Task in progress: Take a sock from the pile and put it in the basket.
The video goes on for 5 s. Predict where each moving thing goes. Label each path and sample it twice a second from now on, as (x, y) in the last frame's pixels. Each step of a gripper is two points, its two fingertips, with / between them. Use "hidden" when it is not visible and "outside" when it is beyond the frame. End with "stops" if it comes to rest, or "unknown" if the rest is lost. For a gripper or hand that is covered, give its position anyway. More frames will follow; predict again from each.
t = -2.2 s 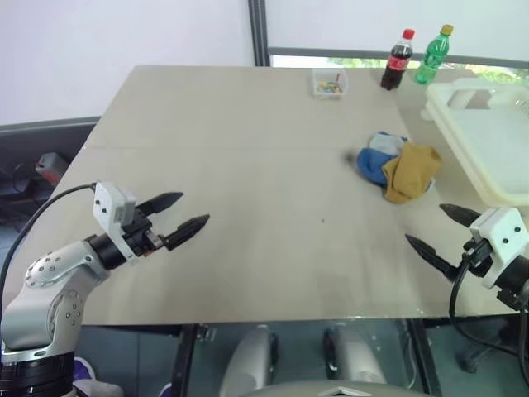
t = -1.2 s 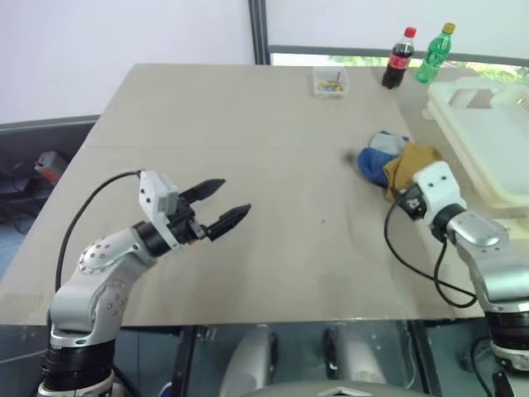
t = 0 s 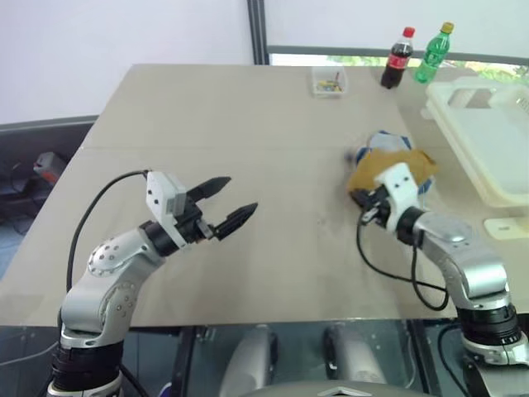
mustard yellow sock: (384, 171) (318, 200) (275, 220) stops
left gripper: (231, 178)/(258, 203) (224, 183)/(251, 206) (217, 188)/(244, 210) (214, 194)/(240, 217) (204, 210)/(226, 239) (188, 224)/(207, 259) (191, 227)/(210, 263) (196, 226)/(214, 262) (199, 226)/(217, 261) stops
right gripper: (355, 190)/(350, 194) (302, 213)/(297, 218) (278, 218)/(271, 236) (287, 211)/(281, 248) (277, 223)/(277, 262) (274, 228)/(274, 265) (275, 228)/(275, 265) (278, 224)/(276, 263) (281, 220)/(278, 261) stops

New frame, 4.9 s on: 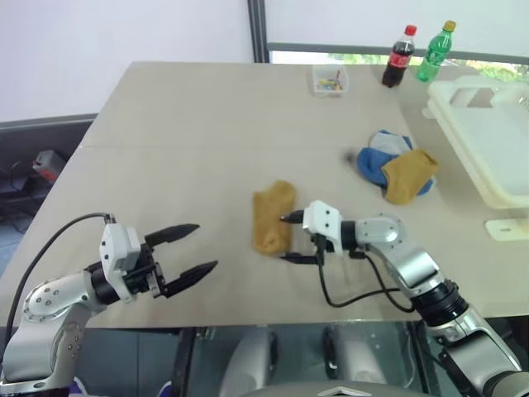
right gripper: (279, 218)/(279, 257) (279, 219)/(276, 253) (278, 223)/(275, 244) (280, 217)/(278, 260) stops

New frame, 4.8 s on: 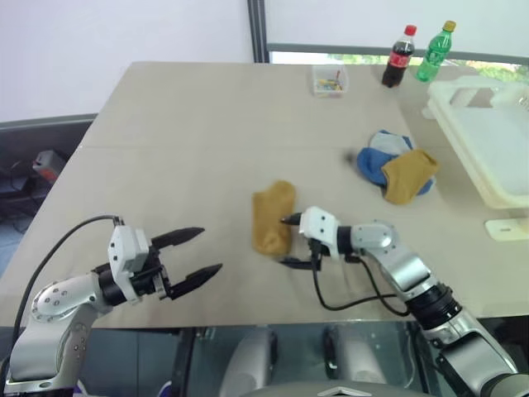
mustard yellow sock: (273, 218) (273, 218) (274, 218) (276, 218) (275, 216) (249, 216) (275, 213) (291, 210) (295, 209) (295, 209) (212, 200)
left gripper: (205, 229)/(223, 264) (210, 226)/(228, 261) (216, 224)/(234, 259) (221, 222)/(239, 255) (221, 221)/(240, 253) (209, 218)/(231, 246) (208, 210)/(233, 236) (233, 204)/(255, 227) (256, 209)/(273, 222) (266, 213)/(271, 217) (194, 188)/(196, 192)
right gripper: (280, 221)/(277, 261) (281, 232)/(278, 252) (284, 238)/(281, 246) (284, 238)/(281, 245) (282, 235)/(278, 243) (261, 221)/(255, 231) (299, 207)/(295, 212) (328, 200)/(320, 203) (355, 197)/(335, 222) (366, 200)/(344, 230) (362, 203)/(340, 235)

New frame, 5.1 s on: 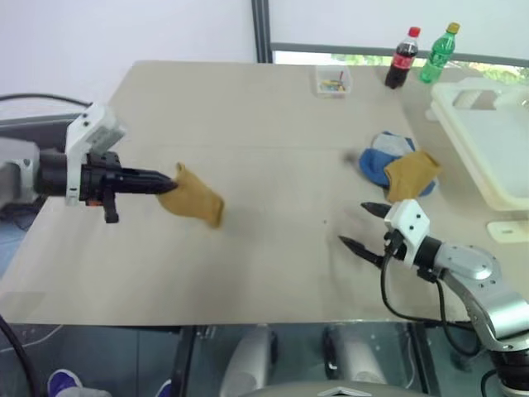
mustard yellow sock: (191, 198) (264, 229) (271, 224) (275, 223) (302, 231) (320, 232) stops
mustard yellow sock: (409, 175) (409, 175) (409, 175) (409, 175) (409, 175) (409, 175) (406, 175) (400, 173) (379, 173) (357, 171) (323, 170)
blue sock: (379, 168) (379, 168) (379, 168) (379, 168) (379, 168) (379, 168) (376, 167) (371, 165) (363, 162) stops
light gray sock: (396, 156) (396, 156) (396, 156) (396, 156) (396, 156) (396, 156) (396, 157) (397, 158) (400, 163) stops
left gripper: (176, 182)/(178, 186) (297, 227)/(301, 233) (278, 219)/(287, 228) (249, 216)/(262, 227) (265, 222)/(280, 234) (266, 211)/(289, 230) (267, 200)/(290, 224) (265, 198)/(289, 222) (259, 195)/(284, 218) (255, 194)/(281, 215) (242, 192)/(269, 212)
right gripper: (360, 204)/(338, 236) (367, 213)/(340, 242) (346, 217)/(327, 236) (319, 218)/(312, 225) (342, 230)/(336, 235) (371, 217)/(356, 231) (388, 198)/(372, 209) (382, 192)/(374, 199) (358, 183)/(353, 187) (340, 174)/(335, 177) (313, 173)/(308, 176)

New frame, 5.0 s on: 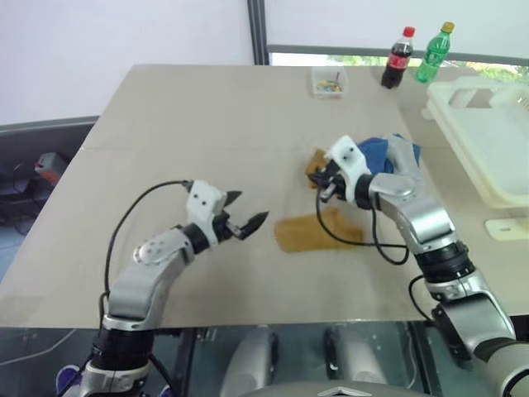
mustard yellow sock: (318, 232) (317, 232) (317, 232) (319, 232) (317, 232) (317, 237) (315, 242) (316, 243) (318, 243) (322, 242) (324, 242)
mustard yellow sock: (323, 170) (260, 164) (293, 175) (298, 176) (296, 176) (290, 192) (290, 193) (295, 199) (304, 209) (317, 227) (323, 236)
left gripper: (242, 192)/(269, 212) (212, 203)/(242, 217) (217, 187)/(249, 198) (255, 160)/(282, 173) (266, 161)/(288, 167) (263, 183)/(270, 186) (253, 190)/(269, 193) (256, 195)/(271, 199) (266, 204)/(274, 208) (281, 223)/(284, 226) (292, 238)/(298, 241)
right gripper: (313, 173)/(308, 176) (249, 163)/(244, 167) (310, 189)/(305, 191) (344, 177)/(326, 183) (319, 178)/(313, 181) (319, 191)/(314, 194) (318, 189)/(313, 191) (322, 190)/(317, 194) (330, 195)/(325, 199) (340, 211)/(336, 215) (348, 218)/(344, 223)

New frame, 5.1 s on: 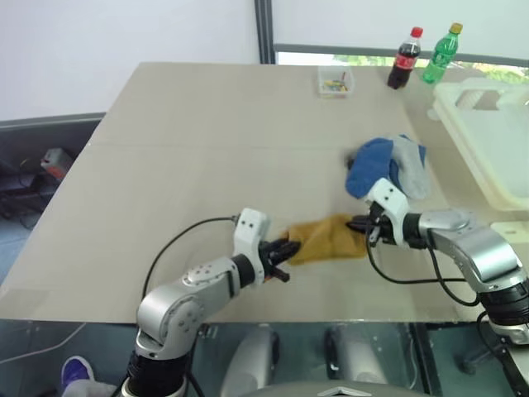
mustard yellow sock: (325, 242) (327, 237) (325, 237) (336, 235) (334, 235) (331, 236) (336, 236) (350, 235) (364, 235) (369, 238) (381, 241)
mustard yellow sock: (324, 237) (326, 233) (322, 234) (333, 229) (332, 229) (329, 232) (334, 232) (348, 231) (363, 231) (368, 234) (380, 239)
left gripper: (294, 241)/(301, 244) (270, 226)/(285, 234) (294, 246)/(298, 251) (328, 238)/(331, 242) (341, 232)/(343, 236) (306, 233)/(319, 244) (311, 233)/(320, 242) (349, 230)/(352, 234) (378, 228)/(381, 232) (387, 232)/(389, 237) (399, 247)/(402, 251)
right gripper: (350, 220)/(345, 224) (361, 212)/(357, 215) (336, 235)/(332, 239) (338, 235)/(334, 239) (340, 234)/(336, 238) (342, 233)/(338, 237) (345, 234)/(341, 238) (356, 237)/(352, 242) (368, 241)/(364, 246) (371, 243)/(366, 251) (398, 254)/(386, 270)

